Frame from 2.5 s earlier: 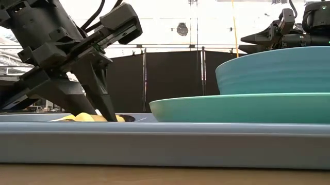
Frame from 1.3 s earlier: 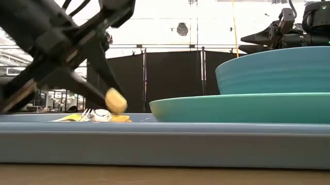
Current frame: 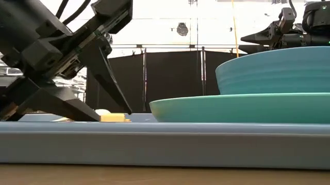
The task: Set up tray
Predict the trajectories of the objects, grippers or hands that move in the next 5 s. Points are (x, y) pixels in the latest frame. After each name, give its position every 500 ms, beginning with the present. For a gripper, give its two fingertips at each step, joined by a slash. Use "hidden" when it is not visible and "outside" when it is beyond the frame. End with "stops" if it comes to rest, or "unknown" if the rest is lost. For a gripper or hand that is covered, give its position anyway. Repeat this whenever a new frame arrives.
yellow-handled knife: (113, 119) (109, 118) (105, 118) stops
robot's left gripper: (108, 126)/(124, 109) (93, 129)/(112, 112) (69, 105)/(87, 92) (77, 10)/(81, 2) (64, 56)/(66, 51) (67, 54)/(64, 48) (75, 50)/(70, 46) (83, 56)/(80, 52) (84, 61)/(81, 57) stops
robot's right gripper: (237, 47)/(235, 54) (237, 47)/(235, 54) (237, 47)/(235, 54) (237, 47)/(235, 54) (243, 35)/(239, 44) outside (279, 9)/(269, 16) (264, 23)/(258, 28) (266, 34)/(263, 40) (251, 69)/(253, 72) (232, 66)/(232, 69)

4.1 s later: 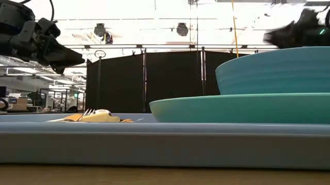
robot's left gripper: (84, 61)/(81, 57) (84, 61)/(82, 57) (84, 62)/(82, 57) (84, 62)/(82, 57) (84, 62)/(82, 57) (85, 67)/(82, 62) (85, 65)/(82, 60) (89, 65)/(88, 60) (86, 63)/(83, 58) stops
robot's right gripper: (261, 47)/(260, 52) (246, 69)/(248, 71) (231, 59)/(230, 62) (232, 57)/(230, 61) (247, 51)/(245, 55) (251, 53)/(248, 57) (258, 55)/(252, 60) stops

